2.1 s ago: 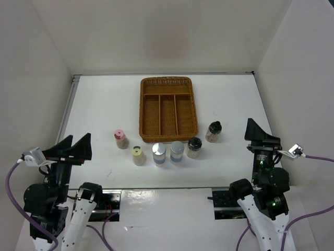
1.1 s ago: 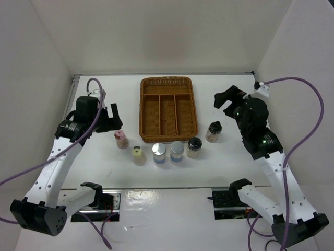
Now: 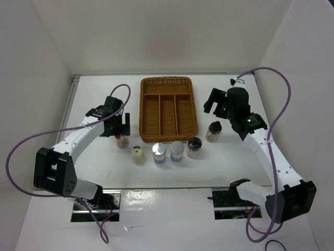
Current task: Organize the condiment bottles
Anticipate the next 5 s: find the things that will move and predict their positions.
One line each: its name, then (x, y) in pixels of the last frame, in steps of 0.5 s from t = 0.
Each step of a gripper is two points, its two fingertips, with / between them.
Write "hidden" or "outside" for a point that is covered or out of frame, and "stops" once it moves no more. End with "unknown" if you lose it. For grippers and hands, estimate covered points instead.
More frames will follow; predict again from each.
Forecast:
pink-capped spice bottle: (121, 139) (120, 139) (121, 118) (131, 100) (144, 101) (149, 101) (151, 101) stops
robot's left gripper: (109, 135)/(127, 135) (112, 136)/(123, 135) (111, 117)/(122, 115) (131, 94)/(141, 94) (139, 94)/(149, 96) (143, 100)/(152, 101) (146, 99)/(155, 100) (143, 96)/(159, 99) (122, 107)/(142, 108) (122, 147)/(140, 145) (129, 151)/(145, 150)
robot's right gripper: (205, 105)/(223, 109) (205, 105)/(222, 110) (205, 104)/(222, 108) (202, 99)/(219, 102) (201, 100)/(218, 104) (201, 100)/(218, 104) (201, 101)/(218, 104) (201, 102)/(218, 105) (206, 100)/(223, 104) (204, 106)/(221, 110) (204, 107)/(221, 111)

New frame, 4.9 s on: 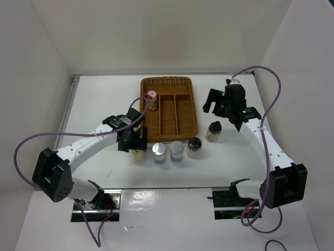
yellow-capped spice bottle: (138, 156) (139, 156) (140, 130) (144, 107) (145, 102) (148, 109) (149, 113) stops
robot's left gripper: (129, 151)/(145, 150) (133, 151)/(143, 151) (133, 115)/(144, 115) (138, 104)/(149, 106) (142, 100)/(151, 100) (143, 107)/(152, 108) (144, 110)/(153, 112) (142, 110)/(157, 113) (128, 95)/(147, 96) (120, 121)/(138, 119) (119, 121)/(137, 119)
robot's right gripper: (204, 107)/(221, 111) (204, 106)/(221, 111) (204, 107)/(221, 112) (204, 106)/(220, 110) (203, 104)/(219, 108) (202, 104)/(219, 108) (202, 102)/(218, 107) (201, 102)/(217, 106) (178, 107)/(195, 101) (155, 139)/(167, 124) (152, 154)/(162, 139)

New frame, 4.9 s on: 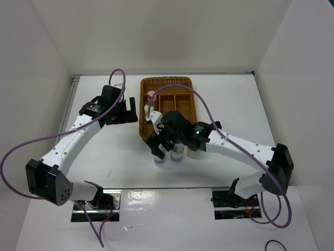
silver-lidded bottle with blue label: (159, 154) (159, 154) (159, 154) (160, 153) (157, 134) (168, 106) (170, 96) (169, 97) stops
robot's left gripper: (119, 121)/(137, 119) (119, 121)/(137, 119) (119, 123)/(137, 120) (117, 122)/(135, 120) (108, 117)/(127, 114) (99, 112)/(119, 108) (101, 112)/(119, 108) (102, 110)/(120, 107) (102, 110)/(119, 106) (102, 110)/(119, 106) (104, 112)/(122, 108)
robot's right gripper: (152, 153)/(162, 137) (153, 159)/(162, 143) (154, 158)/(162, 146) (155, 157)/(161, 147) (150, 139)/(158, 129) (170, 98)/(181, 91) (163, 97)/(173, 92) (162, 96)/(171, 91) (162, 98)/(172, 92) (162, 93)/(177, 85) (162, 118)/(178, 107)

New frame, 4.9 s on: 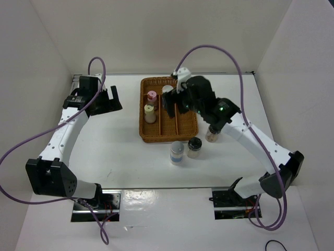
silver-lidded bottle with blue label: (177, 152) (177, 152) (177, 152) (177, 145) (178, 131) (183, 115) (172, 108) (169, 111) stops
robot's right gripper: (165, 107)/(182, 97) (168, 145)/(183, 135) (169, 152)/(183, 142) (170, 152)/(181, 145) (168, 143)/(179, 136) (176, 110)/(188, 105) (165, 104)/(176, 99) (162, 107)/(173, 102) (161, 108)/(172, 103) (162, 105)/(177, 98) (207, 94)/(225, 94)

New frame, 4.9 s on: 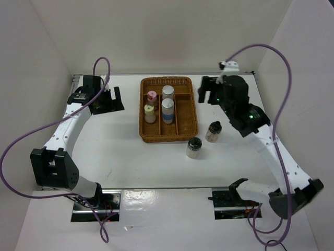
black-capped jar of brown spice: (213, 132) (213, 132) (213, 132) (213, 132) (214, 128) (212, 107) (195, 99) (188, 98) (186, 99) stops
robot's right gripper: (198, 90)/(216, 89) (212, 118)/(227, 120) (212, 122)/(223, 124) (214, 125)/(219, 126) (214, 124)/(220, 125) (213, 99)/(219, 100) (194, 91)/(200, 92) (187, 91)/(191, 91) (184, 95)/(189, 95) (180, 94)/(194, 93) (193, 107)/(207, 106)

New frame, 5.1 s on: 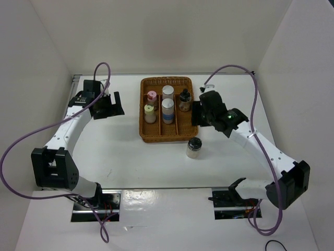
black-capped jar of white powder: (194, 147) (194, 147) (194, 147) (193, 148) (193, 148) (191, 141) (189, 128) (194, 117) (188, 114) stops
robot's right gripper: (192, 120)/(204, 119) (190, 135)/(201, 134) (189, 140)/(198, 139) (191, 142)/(196, 142) (193, 142)/(196, 142) (192, 138)/(195, 138) (191, 121)/(193, 121) (195, 110)/(197, 110) (189, 108)/(191, 108) (188, 107)/(190, 107) (179, 106)/(196, 104)

